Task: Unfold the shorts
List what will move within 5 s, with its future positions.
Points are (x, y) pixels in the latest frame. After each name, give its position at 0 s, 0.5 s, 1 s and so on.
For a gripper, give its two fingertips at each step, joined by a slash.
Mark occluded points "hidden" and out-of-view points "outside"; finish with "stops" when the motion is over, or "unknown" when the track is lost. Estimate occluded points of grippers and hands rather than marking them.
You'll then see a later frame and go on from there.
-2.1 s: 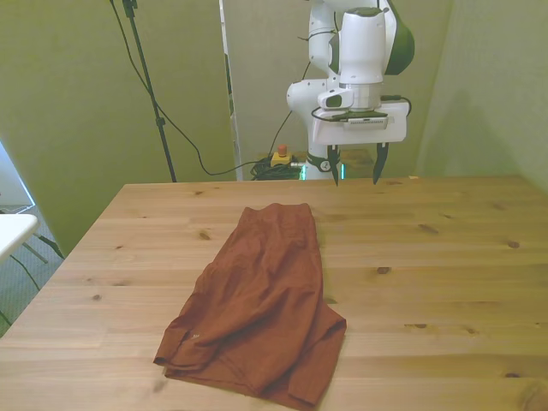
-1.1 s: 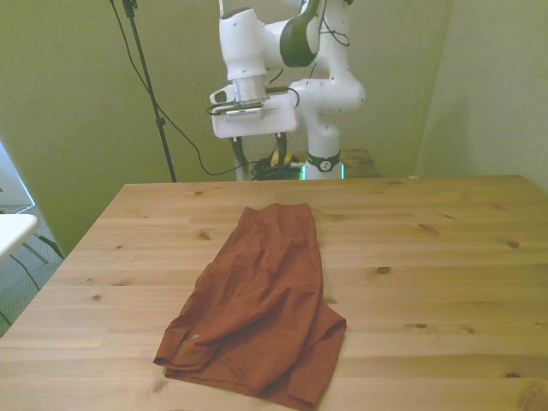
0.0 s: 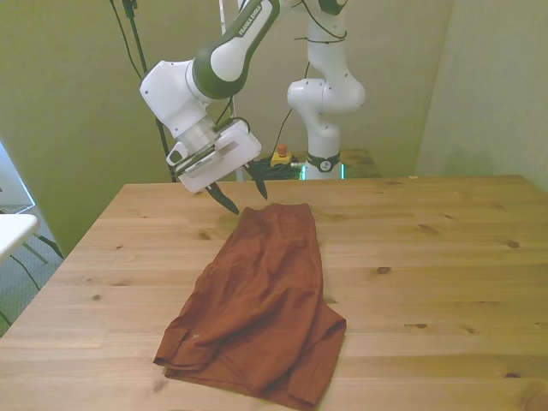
rust-brown shorts: (264, 310) (264, 310) (265, 310) (265, 309) (265, 308) (266, 305) (272, 302) (278, 300) stops
gripper: (238, 209)/(264, 196) (249, 216)/(275, 202) (248, 215)/(271, 203) (253, 211)/(263, 205) (257, 206)/(257, 206) (281, 189)/(281, 189) (357, 179)/(357, 179) (378, 187)/(378, 187) (365, 191)/(380, 185) (239, 213)/(271, 211) (207, 238)/(231, 246)

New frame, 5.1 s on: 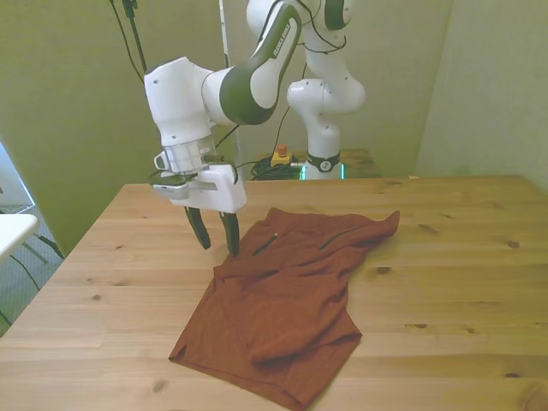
rust-brown shorts: (282, 300) (282, 300) (282, 300) (282, 300) (282, 300) (283, 300) (295, 302) (321, 310) (337, 317) (341, 319) (344, 320)
gripper: (207, 241)/(232, 249) (211, 257)/(238, 264) (219, 261)/(238, 266) (229, 265)/(236, 266) (236, 261)/(236, 261) (305, 281)/(305, 281) (376, 316)/(376, 316) (464, 341)/(464, 341) (513, 356)/(513, 356) (494, 351)/(510, 351) (431, 291)/(469, 296)

